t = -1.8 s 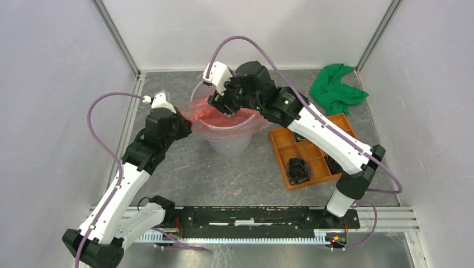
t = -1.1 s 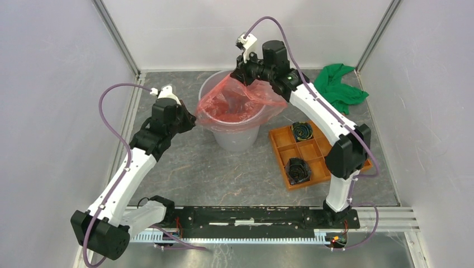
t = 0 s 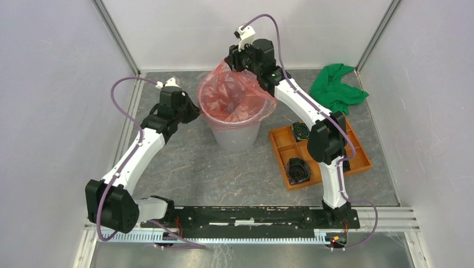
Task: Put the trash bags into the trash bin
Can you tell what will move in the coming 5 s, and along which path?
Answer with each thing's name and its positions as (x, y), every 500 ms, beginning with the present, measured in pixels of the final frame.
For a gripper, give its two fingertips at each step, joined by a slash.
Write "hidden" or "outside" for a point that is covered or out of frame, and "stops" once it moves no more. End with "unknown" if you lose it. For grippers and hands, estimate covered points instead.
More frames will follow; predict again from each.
robot's left gripper: (199, 111)/(199, 111) (203, 114)/(203, 114) (204, 115)/(204, 115) (204, 115)/(204, 115) (205, 115)/(205, 115) (204, 115)/(204, 115) (205, 115)/(205, 115) (205, 118)/(205, 118) (205, 128)/(205, 128) (205, 133)/(205, 133) (206, 134)/(206, 134)
robot's right gripper: (226, 58)/(233, 55) (241, 62)/(260, 49) (241, 90)/(253, 74) (244, 86)/(251, 78) (253, 73)/(253, 73) (263, 77)/(263, 77) (259, 86)/(259, 86) (260, 92)/(262, 91) (260, 92)/(261, 92) (263, 102)/(270, 99) (288, 103)/(305, 99)

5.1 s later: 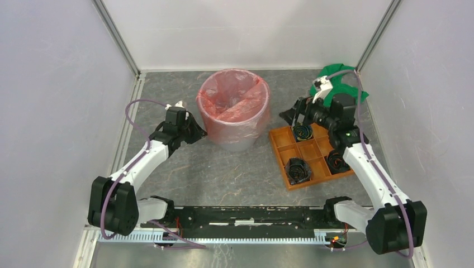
red translucent trash bag: (233, 106) (233, 106) (233, 107) (233, 107) (233, 108) (231, 106) (229, 106) (229, 107) (235, 102) (254, 89) (274, 77)
white plastic trash bin: (234, 110) (234, 110) (234, 110) (234, 110) (233, 110) (230, 108) (229, 108) (229, 108) (235, 104) (254, 92) (273, 80)
robot's left gripper: (206, 134)/(206, 134) (197, 135)/(207, 129) (179, 98)/(196, 90) (232, 99)/(243, 98) (223, 108)/(232, 107) (211, 104)/(230, 102) (222, 97)/(243, 96) (155, 108)/(176, 99) (187, 141)/(202, 130) (228, 124)/(239, 113) (246, 109)/(256, 98)
robot's right gripper: (279, 114)/(294, 109) (257, 125)/(264, 120) (261, 125)/(261, 125) (262, 130)/(263, 130) (266, 131)/(266, 131) (267, 132)/(268, 132) (265, 129)/(277, 124) (268, 130)/(282, 123) (272, 126)/(288, 118) (280, 122)/(299, 114) (290, 120)/(312, 113)

